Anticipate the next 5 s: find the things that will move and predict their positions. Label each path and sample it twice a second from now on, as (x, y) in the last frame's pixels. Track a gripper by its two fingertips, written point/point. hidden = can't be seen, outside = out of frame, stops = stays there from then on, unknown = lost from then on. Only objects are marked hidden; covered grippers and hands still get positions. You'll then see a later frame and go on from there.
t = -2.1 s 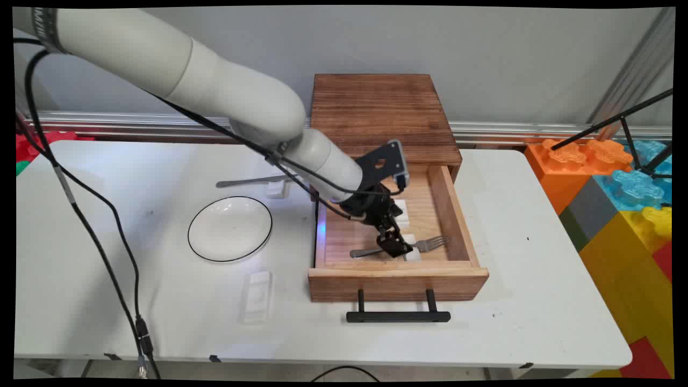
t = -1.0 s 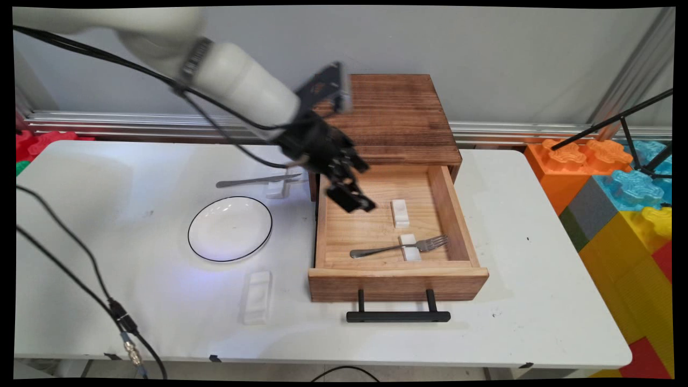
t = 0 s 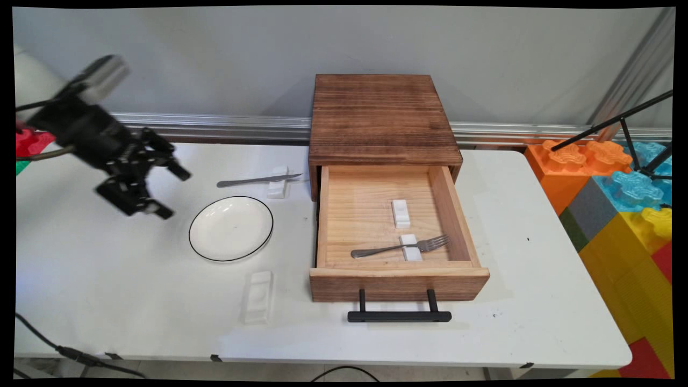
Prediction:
black robot gripper: (170, 215)/(188, 177) (115, 233)/(142, 193) (102, 236)/(128, 197) (121, 209)/(137, 173) (157, 175)/(165, 144) (179, 165)/(184, 136) (194, 163)/(200, 136) (204, 164)/(211, 138) (215, 165)/(222, 140) (226, 165)/(233, 140) (234, 168)/(241, 143)

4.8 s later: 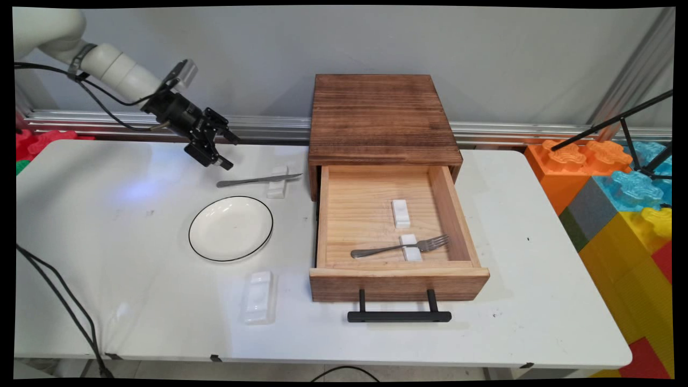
silver table knife: (259, 180) (259, 180) (259, 180) (259, 180) (259, 180) (259, 180) (259, 179) (259, 177) (257, 175) (254, 172) (245, 159)
black robot gripper: (231, 167)/(238, 141) (237, 171)/(245, 146) (242, 176)/(249, 151) (247, 180)/(253, 156) (249, 183)/(255, 159) (252, 186)/(258, 163) (255, 186)/(260, 169) (258, 181)/(261, 175) (256, 180)/(259, 174) (253, 177)/(256, 171) (243, 164)/(247, 157)

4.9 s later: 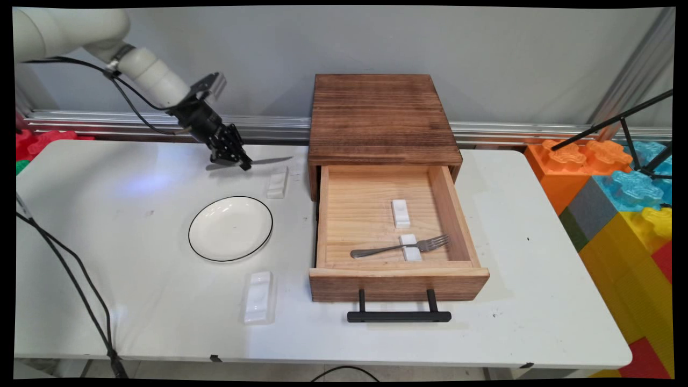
silver table knife: (248, 163) (234, 148) (247, 137) (263, 126) (288, 125) (321, 134) (354, 143) (376, 157) (389, 174) (394, 186) (392, 194)
black robot gripper: (247, 168)/(251, 161) (233, 154)/(236, 147) (246, 143)/(249, 136) (261, 133)/(264, 125) (285, 133)/(288, 124) (318, 141)/(320, 133) (351, 150)/(353, 142) (375, 163)/(375, 155) (390, 179)/(390, 171) (396, 192)/(394, 184) (393, 199)/(392, 191)

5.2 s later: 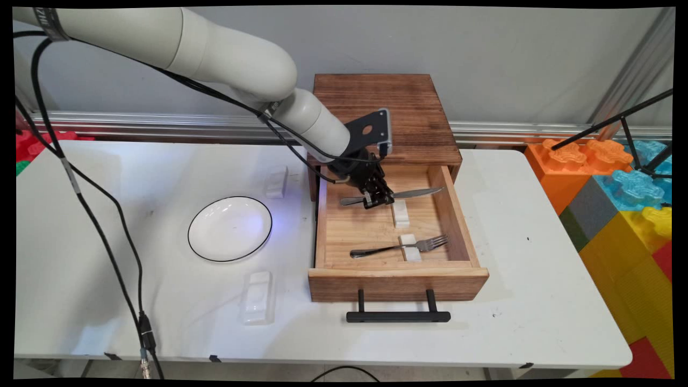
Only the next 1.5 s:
black robot gripper: (391, 201)/(390, 193) (390, 206)/(389, 199) (390, 210)/(389, 202) (390, 216)/(388, 203)

